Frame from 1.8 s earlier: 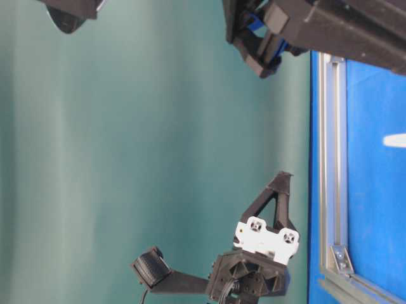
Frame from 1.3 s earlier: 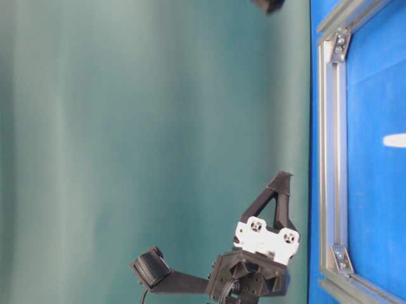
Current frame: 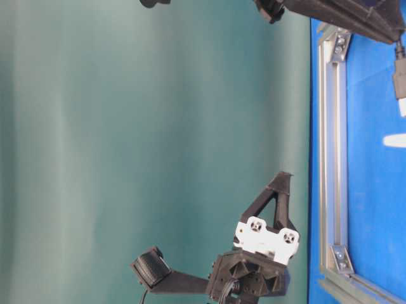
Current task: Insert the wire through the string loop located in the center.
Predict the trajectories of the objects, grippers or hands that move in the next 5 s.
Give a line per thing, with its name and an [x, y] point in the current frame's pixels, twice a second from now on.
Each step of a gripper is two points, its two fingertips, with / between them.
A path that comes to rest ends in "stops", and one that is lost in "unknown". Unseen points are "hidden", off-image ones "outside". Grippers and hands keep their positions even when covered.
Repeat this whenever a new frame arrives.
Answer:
black wire with USB plug: [400, 77] [400, 78] [400, 79] [400, 79] [400, 79] [400, 85] [401, 122] [402, 163] stops
left gripper: [289, 174]/[292, 175] [289, 174]/[292, 175] [289, 174]/[292, 175] [289, 174]/[292, 175] [289, 174]/[292, 175] [289, 174]/[292, 175] [289, 174]/[292, 175] [291, 174]/[294, 175] [304, 179]/[307, 181] [338, 193]/[344, 196] [353, 193]/[362, 197]
right gripper: [395, 42]/[400, 37] [394, 43]/[400, 38] [394, 43]/[400, 38] [394, 43]/[400, 38] [394, 43]/[400, 38] [394, 52]/[400, 47] [397, 95]/[402, 90] [400, 132]/[405, 126] stops

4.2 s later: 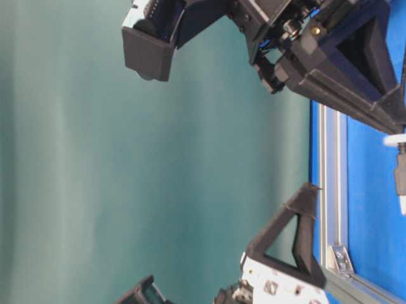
left gripper: [314, 185]/[318, 187] [352, 198]/[358, 201] [354, 190]/[364, 195] [362, 189]/[388, 194] [372, 186]/[400, 192] [384, 181]/[404, 187] [390, 179]/[405, 186] [392, 179]/[405, 185] [400, 182]/[405, 186] [405, 184]/[405, 187] [405, 184]/[405, 187]
right gripper: [400, 132]/[405, 126] [400, 132]/[405, 126] [400, 132]/[405, 126] [400, 132]/[405, 126] [400, 132]/[405, 126] [400, 132]/[405, 126] [400, 132]/[405, 126] [400, 132]/[405, 126] [400, 132]/[405, 126] [394, 133]/[405, 121] [384, 135]/[405, 112]

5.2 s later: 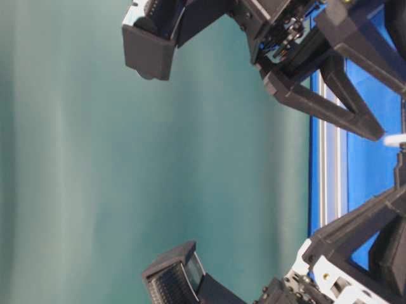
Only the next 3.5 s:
black wire with USB plug: [402, 163] [402, 221] [399, 257] hidden hidden hidden hidden hidden
left gripper: [405, 184]/[405, 187] [405, 237]/[405, 240] outside outside outside outside outside outside
right gripper: [381, 136]/[405, 109] [384, 136]/[405, 106] [388, 133]/[405, 101] [387, 132]/[405, 101] [386, 132]/[405, 101] [387, 131]/[405, 99] [349, 125]/[394, 95] [298, 118]/[338, 86]

